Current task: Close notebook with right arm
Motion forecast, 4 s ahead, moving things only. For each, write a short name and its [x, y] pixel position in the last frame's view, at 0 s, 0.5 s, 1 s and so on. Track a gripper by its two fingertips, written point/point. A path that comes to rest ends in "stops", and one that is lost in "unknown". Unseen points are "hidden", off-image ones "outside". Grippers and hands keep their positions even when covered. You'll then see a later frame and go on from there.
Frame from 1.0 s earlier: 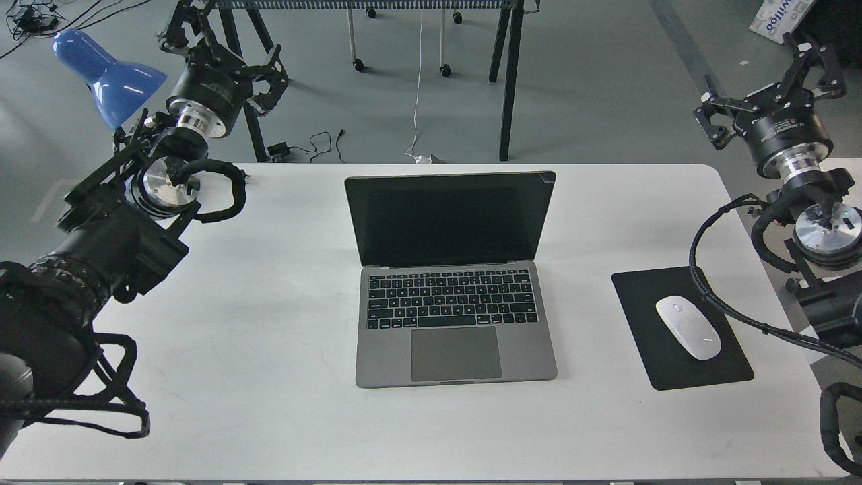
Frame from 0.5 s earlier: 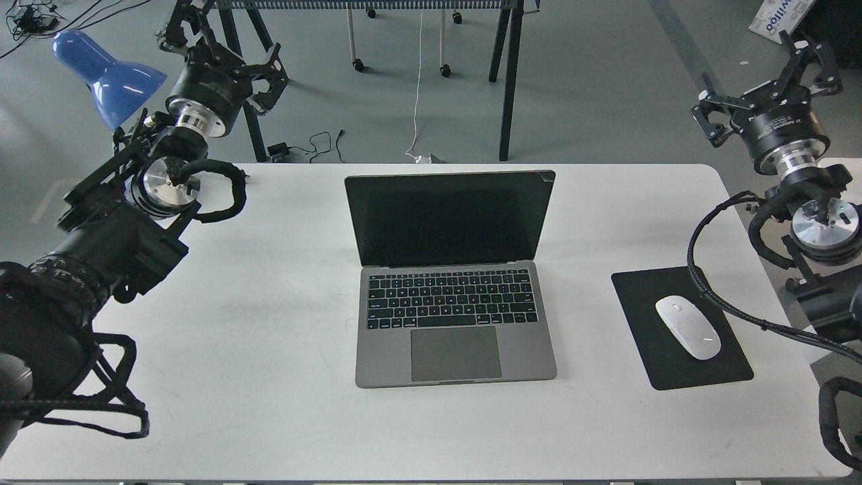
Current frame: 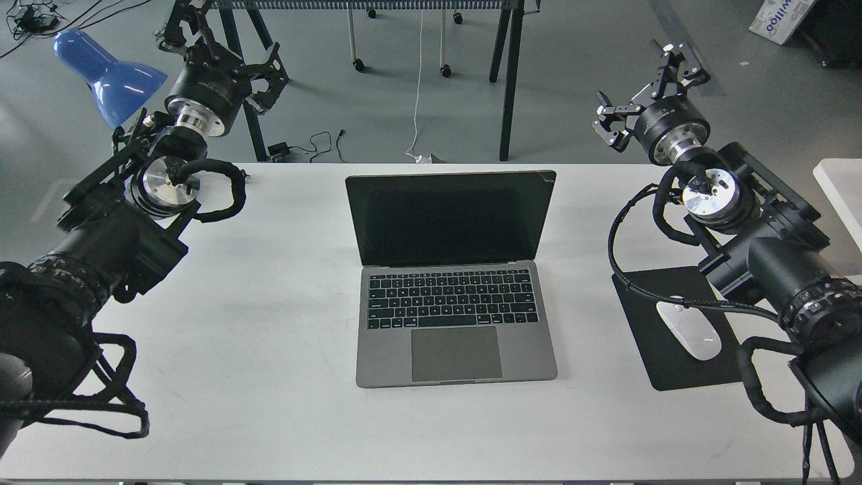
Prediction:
grey laptop: [451, 280] [453, 284] [453, 305] [455, 322] stops
robot's right gripper: [660, 40]/[608, 86] [573, 76]/[539, 127] [525, 105]/[499, 159] [508, 157]/[490, 213] [491, 208]/[482, 262] [484, 254]/[484, 305] [481, 263]/[481, 313] [598, 61]/[563, 117] unknown

